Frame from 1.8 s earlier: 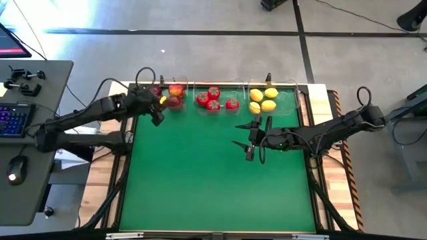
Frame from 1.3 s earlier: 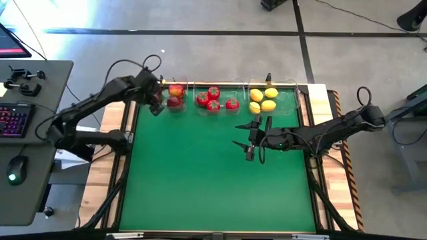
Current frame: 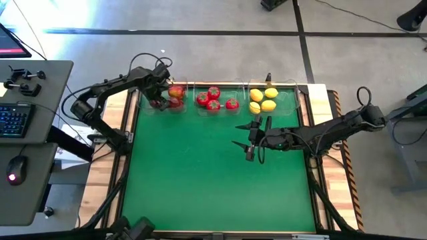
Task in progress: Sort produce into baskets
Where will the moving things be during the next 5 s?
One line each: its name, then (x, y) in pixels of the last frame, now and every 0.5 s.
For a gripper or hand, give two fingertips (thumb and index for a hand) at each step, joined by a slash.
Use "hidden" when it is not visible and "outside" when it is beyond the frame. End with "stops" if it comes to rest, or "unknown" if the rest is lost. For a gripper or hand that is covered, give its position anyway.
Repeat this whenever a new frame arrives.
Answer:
robot's left gripper: (153, 98)/(160, 105) (154, 98)/(160, 105) (156, 99)/(162, 107) (155, 98)/(161, 106) (153, 96)/(160, 104) (153, 94)/(159, 103) (154, 94)/(160, 104) (154, 91)/(160, 103) (165, 86)/(172, 94) (184, 92)/(187, 99) (187, 101)/(189, 106)
robot's right gripper: (232, 140)/(236, 128) (233, 141)/(236, 128) (233, 141)/(236, 128) (233, 141)/(236, 128) (233, 141)/(236, 128) (233, 141)/(236, 128) (233, 141)/(236, 128) (233, 141)/(236, 128) (231, 132)/(233, 128) (231, 125)/(231, 125) (241, 122)/(241, 122)

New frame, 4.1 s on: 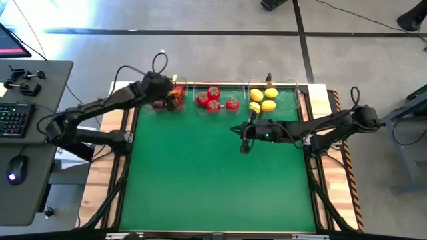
robot's left gripper: (170, 85)/(176, 93) (186, 94)/(189, 101) (187, 102)/(189, 106) (186, 107)/(186, 108) (182, 111)/(182, 111) (175, 113)/(175, 113) (171, 115)/(171, 115) (167, 127)/(167, 127) (167, 127)/(167, 127) (167, 122)/(167, 122) (168, 123)/(168, 123)
robot's right gripper: (230, 129)/(231, 128) (233, 125)/(233, 124) (244, 121)/(244, 121) (255, 121)/(255, 121) (259, 122)/(259, 122) (262, 121)/(262, 121) (263, 120)/(263, 120) (265, 120)/(265, 120) (267, 119)/(267, 119) (272, 111)/(272, 111) (272, 112)/(272, 112)

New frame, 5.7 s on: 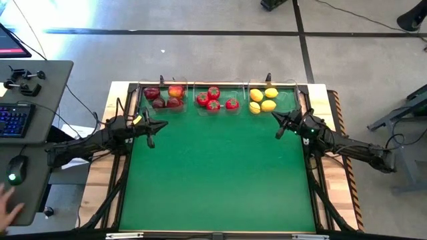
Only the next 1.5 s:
human hand: (23, 204)/(13, 188) (31, 174)/(16, 157) stops

